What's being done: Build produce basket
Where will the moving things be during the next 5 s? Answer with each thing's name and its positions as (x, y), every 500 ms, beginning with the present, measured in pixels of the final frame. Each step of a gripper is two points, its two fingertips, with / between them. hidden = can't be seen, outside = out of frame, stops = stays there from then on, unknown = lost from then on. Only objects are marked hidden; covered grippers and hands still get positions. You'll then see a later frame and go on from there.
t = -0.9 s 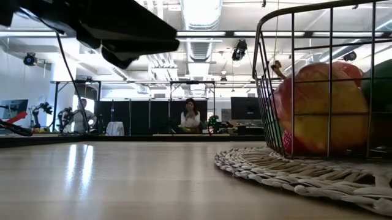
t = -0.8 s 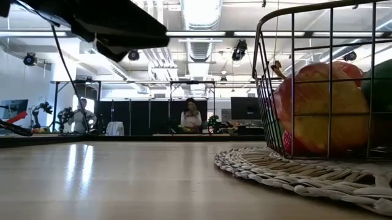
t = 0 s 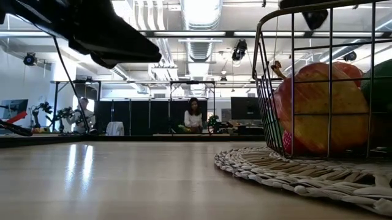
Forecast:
robot's left gripper: (159, 58)/(157, 54) (154, 73)/(153, 69) (160, 77)/(162, 73) (139, 72)/(139, 71) (115, 73)/(115, 73) (99, 71)/(99, 71) (96, 62)/(96, 62) (99, 62)/(99, 62) (99, 68)/(99, 68) (99, 73)/(99, 73) (99, 75)/(99, 75)
robot's right gripper: (279, 1)/(279, 1) (310, 25)/(310, 25) (311, 49)/(311, 49) (310, 56)/(310, 56) (313, 57)/(313, 57) (313, 59)/(313, 59) (312, 62)/(312, 62) (316, 63)/(316, 63) stops

